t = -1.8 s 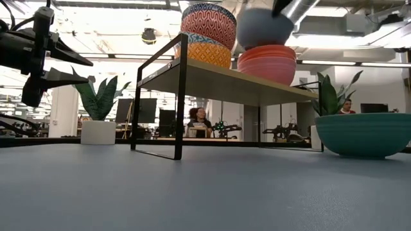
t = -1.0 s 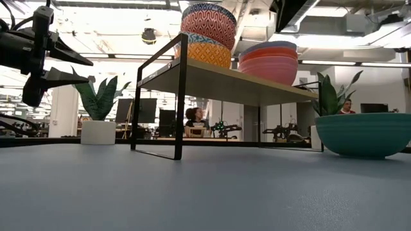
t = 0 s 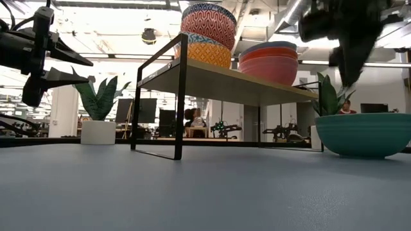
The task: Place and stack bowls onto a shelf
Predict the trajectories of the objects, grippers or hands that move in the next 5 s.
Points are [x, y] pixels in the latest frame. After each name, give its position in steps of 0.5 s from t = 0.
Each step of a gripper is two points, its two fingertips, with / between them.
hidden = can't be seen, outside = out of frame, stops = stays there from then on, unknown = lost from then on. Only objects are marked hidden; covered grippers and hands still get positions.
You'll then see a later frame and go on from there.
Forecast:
teal bowl: [364, 135] [364, 117] [354, 91] [306, 34] [277, 7] [275, 26] [274, 40] [272, 42] [272, 43] [272, 44] [272, 46]
robot's right gripper: [350, 77]/[347, 87] [367, 131]/[366, 132] [367, 48]/[366, 48] outside [274, 1]/[274, 1] [278, 32]/[278, 32] [278, 31]/[277, 32] [278, 23]/[275, 30] [272, 3]/[273, 9] [274, 34]/[275, 34] [263, 22]/[264, 22]

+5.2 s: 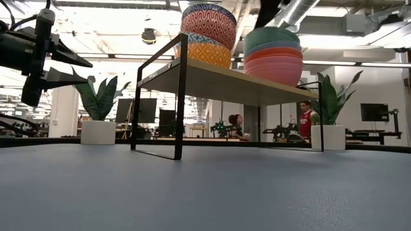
teal bowl: [272, 47] [272, 55] stops
robot's left gripper: [89, 79]/[92, 66] [89, 79]/[93, 66] [90, 78]/[93, 63] [92, 71]/[94, 57] outside [81, 29]/[69, 8] [81, 55]/[69, 40] outside [25, 19]/outside [70, 50]/[45, 37] [75, 47]/[53, 33]
robot's right gripper: [255, 31]/[255, 31] [253, 23]/[253, 23] outside [335, 28]/[335, 29] outside/[344, 2] [337, 34]/[336, 36] [331, 64]/[330, 65] [334, 68]/[333, 69] [335, 68]/[333, 69] [334, 68]/[333, 69] [347, 25]/[345, 27]

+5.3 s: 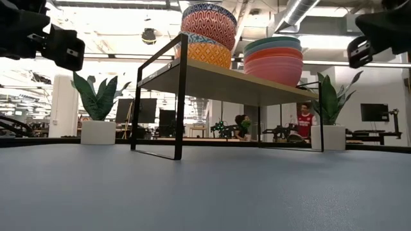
robot's left gripper: [76, 37]/[54, 23] [69, 34]/[43, 19] [71, 35]/[46, 22] [72, 50]/[49, 38] [80, 56]/[60, 45] stops
robot's right gripper: [358, 17]/[355, 19] [363, 38]/[360, 39] [346, 45]/[344, 47] stops

